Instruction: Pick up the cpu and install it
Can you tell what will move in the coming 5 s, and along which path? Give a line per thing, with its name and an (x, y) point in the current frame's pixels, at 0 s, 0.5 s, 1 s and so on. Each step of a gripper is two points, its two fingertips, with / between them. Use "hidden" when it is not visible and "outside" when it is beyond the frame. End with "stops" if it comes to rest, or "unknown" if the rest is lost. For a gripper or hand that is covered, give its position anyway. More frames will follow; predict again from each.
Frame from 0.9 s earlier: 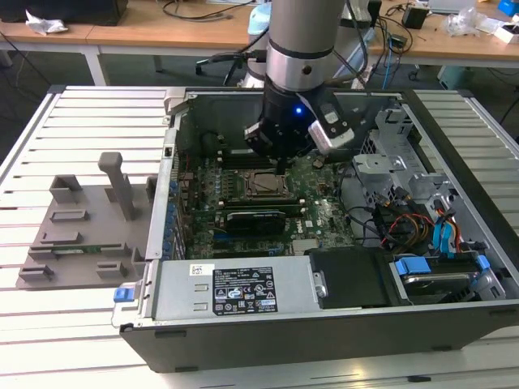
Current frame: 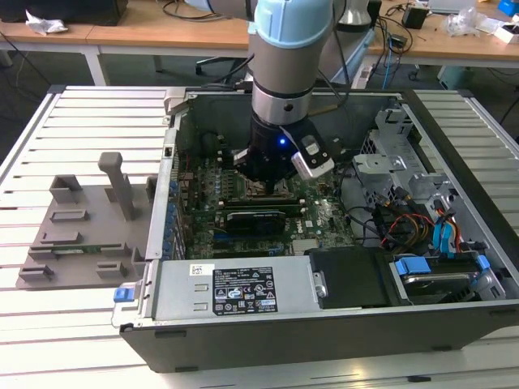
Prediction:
metal CPU socket retention plate: (251, 179) hidden hidden hidden hidden hidden hidden hidden (256, 178) (260, 180) (264, 182)
gripper: (270, 192)/(270, 192) (264, 196)/(263, 196) (258, 198)/(258, 198) (251, 200)/(250, 200) (244, 200)/(243, 200) (241, 199)/(241, 199) (241, 198)/(241, 198) (242, 196)/(241, 196) (246, 193)/(245, 193) (252, 190)/(251, 190) (258, 188)/(258, 188)

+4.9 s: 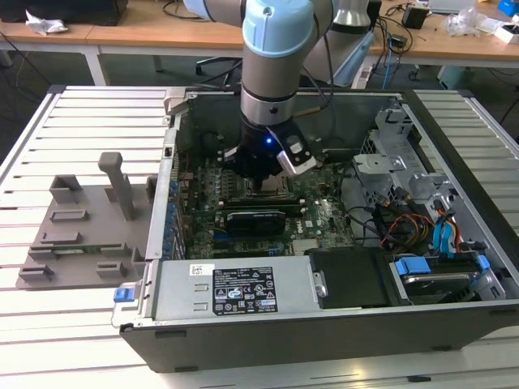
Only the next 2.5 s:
gripper: (257, 188)/(256, 188) (265, 188)/(265, 188) (267, 183)/(267, 183) (268, 173)/(268, 173) (269, 164)/(269, 164) (270, 155)/(270, 155)

